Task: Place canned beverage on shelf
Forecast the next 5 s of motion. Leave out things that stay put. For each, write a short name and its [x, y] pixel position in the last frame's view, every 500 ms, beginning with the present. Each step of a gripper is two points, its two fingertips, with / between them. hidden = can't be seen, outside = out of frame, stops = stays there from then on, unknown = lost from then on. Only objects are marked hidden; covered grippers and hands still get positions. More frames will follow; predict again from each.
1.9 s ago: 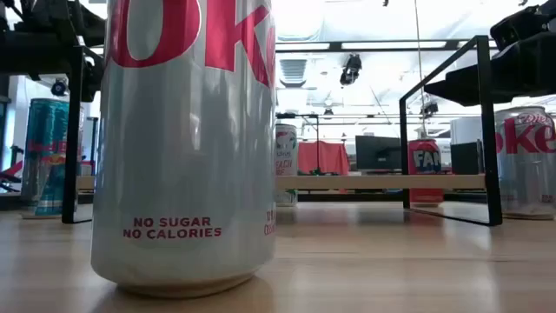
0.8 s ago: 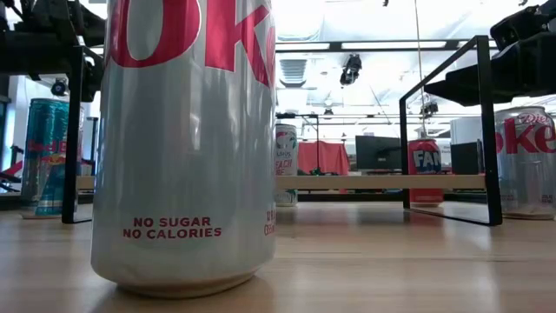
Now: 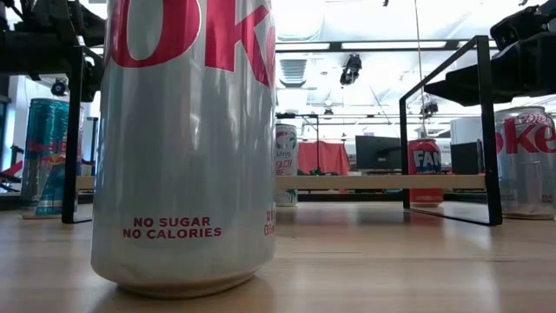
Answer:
robot's left gripper: [140, 67]/[138, 35] [140, 67]/[138, 35] [139, 59]/[140, 44] [138, 55]/[141, 50] [138, 56]/[140, 48] [137, 52]/[138, 38] [128, 61]/[138, 38] [124, 63]/[144, 39] [118, 64]/[153, 46] [110, 88]/[155, 83] [128, 118]/[170, 117]

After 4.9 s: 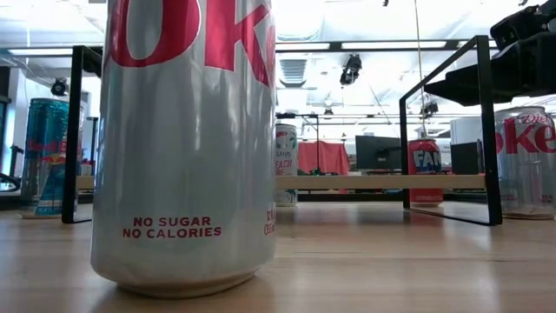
robot's left gripper: [124, 112]/[167, 110] [138, 126]/[179, 128] [133, 139]/[173, 138] [131, 144]/[169, 143] [142, 145]/[167, 143] [152, 135]/[177, 133] [174, 126]/[198, 126] [184, 117]/[208, 118] [189, 106]/[215, 105] [178, 96]/[207, 94] [171, 99]/[202, 96]

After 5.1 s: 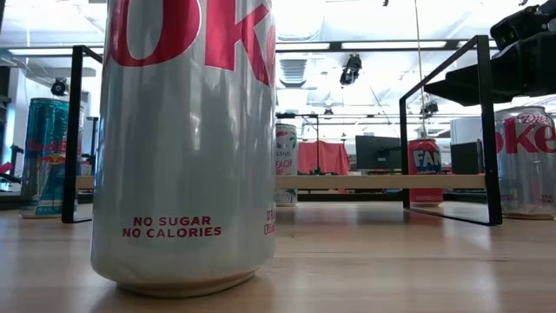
white Celsius can: [281, 165] [281, 165] [281, 165] [281, 165] [281, 165] [281, 165] [281, 165] [281, 164] [278, 158] [276, 149] [275, 131]
robot's left gripper: [170, 100]/[201, 96] [170, 99]/[205, 95] [165, 96]/[204, 91] [174, 79]/[219, 70] [222, 93]/[262, 84] [254, 114]/[292, 104] [260, 127]/[296, 118] [263, 146]/[297, 142] [268, 145]/[289, 143] [266, 127]/[288, 122] [255, 106]/[281, 101]

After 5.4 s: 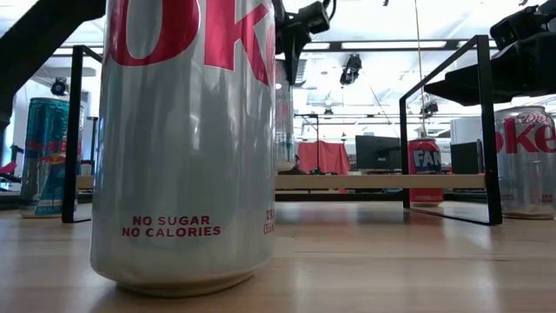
robot's left gripper: [258, 91]/[287, 84] [251, 79]/[286, 72] [192, 80]/[229, 78] [159, 84]/[196, 78] [138, 79]/[177, 76] [132, 77]/[173, 74] [129, 77]/[175, 74] [124, 71]/[186, 66] [114, 28]/[171, 8] [65, 8]/outside [17, 57]/[87, 45]

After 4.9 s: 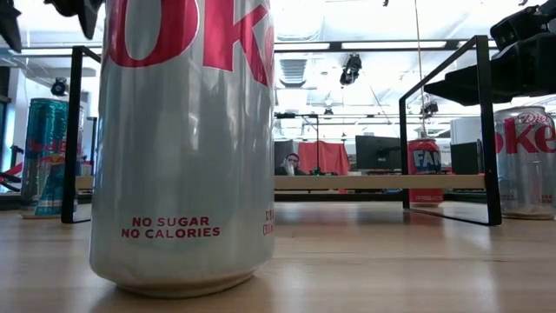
teal Red Bull can: [51, 158] [51, 158] [51, 158] [51, 158] [51, 158] [51, 158] [40, 156] [26, 154] [27, 149] [61, 139] [95, 130]
robot's left gripper: [16, 50]/[86, 39] [10, 73]/[84, 66] [13, 83]/[86, 80] [27, 96]/[96, 97] [13, 115]/[82, 117] [13, 120]/[81, 120] [39, 127]/[80, 125] [29, 126]/[69, 124] outside/[38, 113] [9, 107]/[51, 103] [64, 96]/[96, 90]

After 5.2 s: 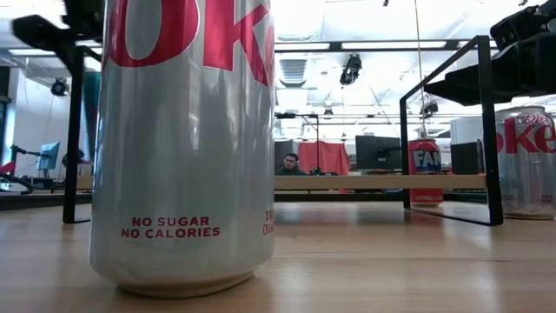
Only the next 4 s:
robot's left gripper: [90, 94]/[119, 91] [134, 100]/[157, 99] [179, 113]/[198, 112] [211, 111]/[230, 108] [230, 96]/[253, 90] [238, 90]/[264, 83] [231, 103]/[257, 97] [232, 106]/[260, 100] [231, 108]/[258, 103]

